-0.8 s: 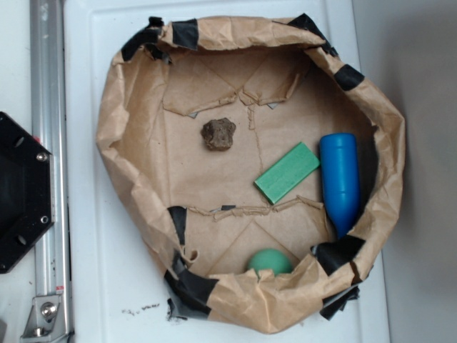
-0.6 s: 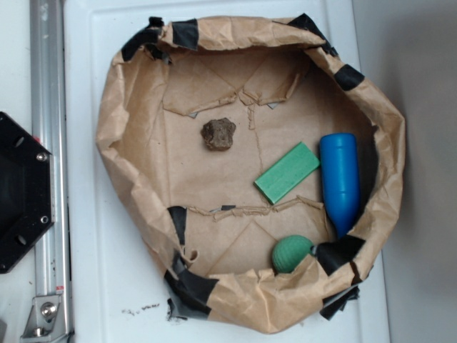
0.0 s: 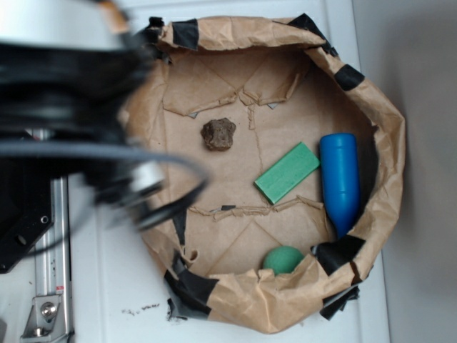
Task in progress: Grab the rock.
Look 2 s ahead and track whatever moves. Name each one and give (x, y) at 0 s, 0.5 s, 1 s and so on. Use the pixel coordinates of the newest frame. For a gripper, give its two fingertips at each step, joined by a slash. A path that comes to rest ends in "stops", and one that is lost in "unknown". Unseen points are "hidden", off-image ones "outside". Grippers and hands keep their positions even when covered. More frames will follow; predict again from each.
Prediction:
black robot gripper: (68, 139)/(129, 104) (185, 122)/(245, 91) (187, 127)/(241, 99) (199, 141)/(234, 121) (218, 125)/(253, 106)

